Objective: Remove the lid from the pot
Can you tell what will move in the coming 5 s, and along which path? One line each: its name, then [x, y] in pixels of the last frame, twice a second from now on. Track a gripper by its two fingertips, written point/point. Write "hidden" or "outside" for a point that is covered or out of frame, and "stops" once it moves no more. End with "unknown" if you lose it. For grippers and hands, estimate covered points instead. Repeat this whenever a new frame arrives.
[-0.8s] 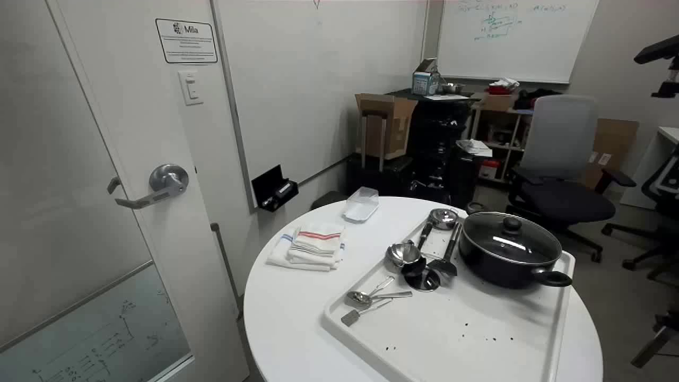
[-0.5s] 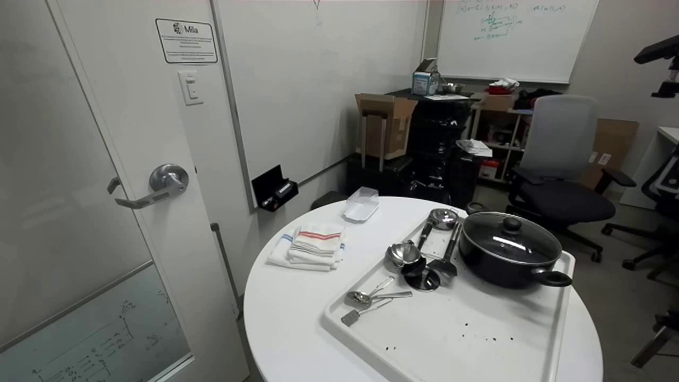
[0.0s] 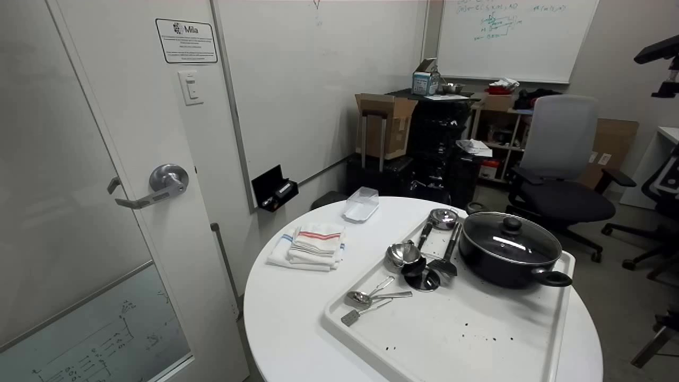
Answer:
gripper: [677, 161]/[661, 185] [658, 171]/[639, 192] [622, 174]/[600, 190] [591, 172]/[571, 185] [554, 173]/[535, 183] [535, 185]/[515, 194] [532, 198]/[511, 208] [531, 211]/[511, 221] [527, 217]/[506, 227] [521, 221]/[503, 229] [515, 222]/[504, 227]

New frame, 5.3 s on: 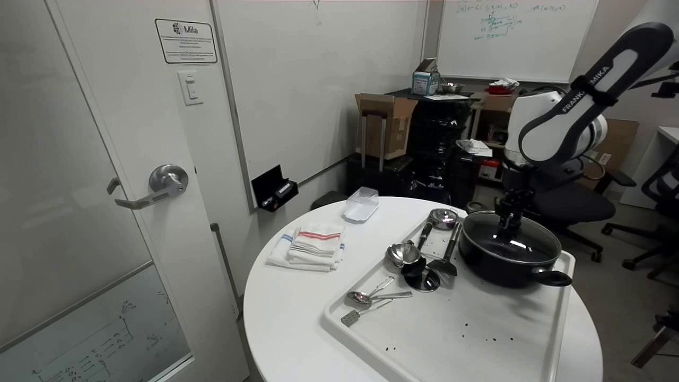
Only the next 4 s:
glass pot lid with black knob: [511, 237] [514, 235] [516, 236] [514, 258] [512, 284] [515, 312] [516, 330] [501, 332] [486, 334]
gripper: [515, 222]/[504, 227] [517, 218]/[506, 223] [518, 217]/[508, 223] [514, 235]/[507, 244] [508, 259]/[505, 274] [508, 284]/[506, 304] [509, 301]/[506, 320] [491, 305]/[486, 321] [480, 310]/[474, 327]

